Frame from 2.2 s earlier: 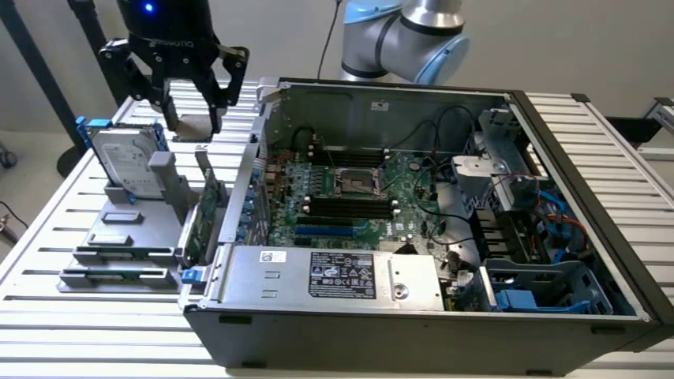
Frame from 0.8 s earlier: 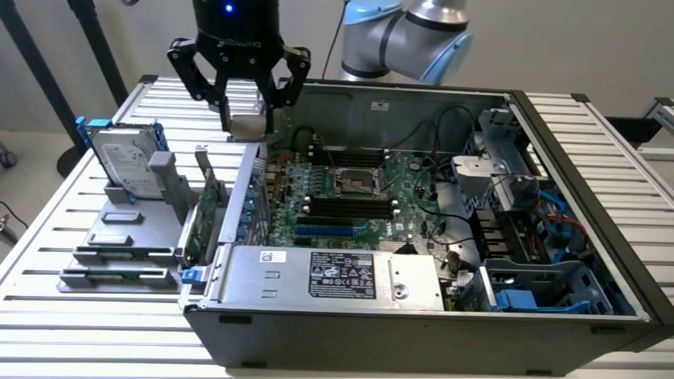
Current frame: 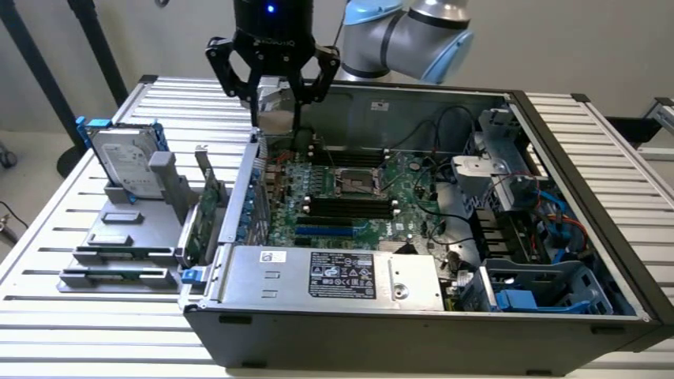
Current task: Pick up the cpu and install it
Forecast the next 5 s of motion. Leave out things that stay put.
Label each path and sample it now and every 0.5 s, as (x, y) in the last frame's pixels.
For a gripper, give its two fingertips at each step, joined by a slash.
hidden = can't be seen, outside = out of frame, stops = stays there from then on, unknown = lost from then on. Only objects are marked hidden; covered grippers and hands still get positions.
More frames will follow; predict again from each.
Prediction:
silver square CPU: (275, 123) (287, 120) (301, 118) (316, 119) (332, 124) (344, 129) (350, 134) (357, 138) (357, 140) stops
gripper: (295, 125)/(259, 122) (306, 121)/(272, 119) (317, 119)/(285, 117) (333, 121)/(301, 119) (348, 126)/(317, 124) (363, 131)/(333, 129) (371, 136)/(342, 134) (372, 141)/(343, 139) (373, 144)/(344, 141) stops

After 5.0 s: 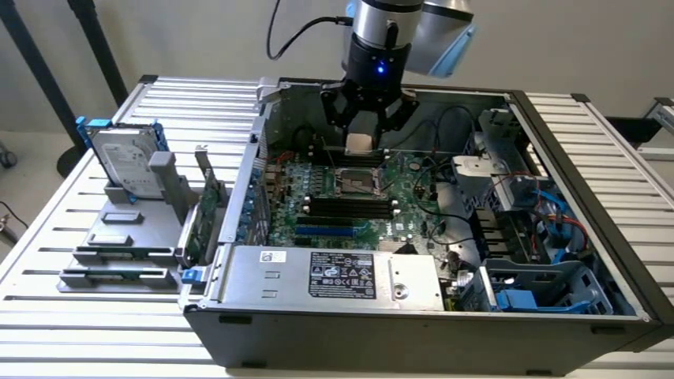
silver square CPU: (359, 144) (360, 148) (361, 151) (361, 152) (361, 154) (360, 155) stops
gripper: (374, 147)/(346, 145) (375, 151)/(348, 149) (376, 155)/(349, 153) (375, 160)/(349, 157) (375, 160)/(348, 158) (375, 160)/(348, 158) (375, 160)/(348, 158) (374, 162)/(348, 159) (374, 164)/(348, 160) stops

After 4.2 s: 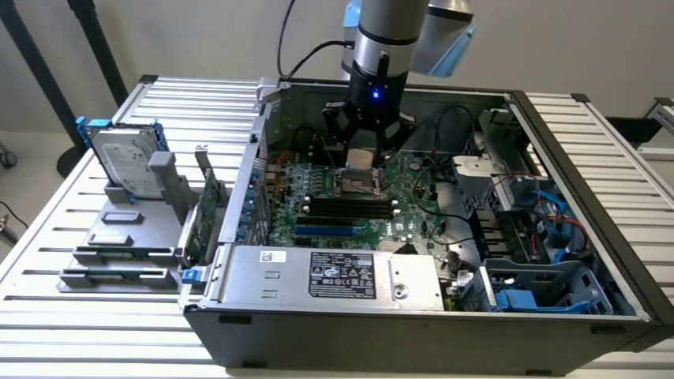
gripper: (374, 165)/(348, 160) (374, 167)/(348, 160) (374, 168)/(349, 160) (373, 169)/(349, 160) (372, 171)/(349, 160) (371, 172)/(349, 161) (371, 175)/(350, 162) (371, 177)/(351, 163) stops

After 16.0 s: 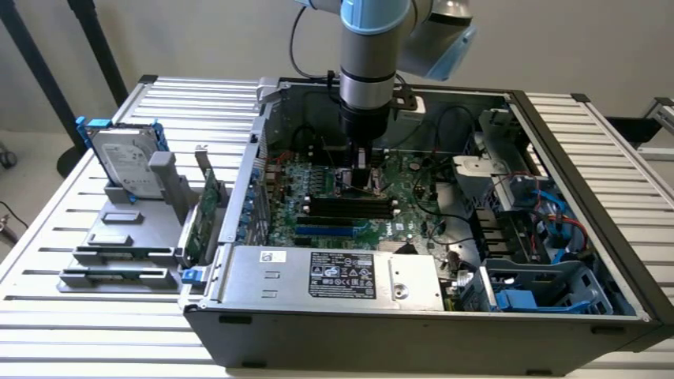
gripper: (358, 193)/(357, 176) (358, 194)/(357, 176) (358, 194)/(357, 176) (358, 194)/(357, 176) (358, 194)/(357, 176) (358, 195)/(357, 175) (358, 195)/(357, 174) (359, 189)/(357, 169) (356, 185)/(355, 168) (349, 181)/(348, 172) (339, 177)/(339, 174)

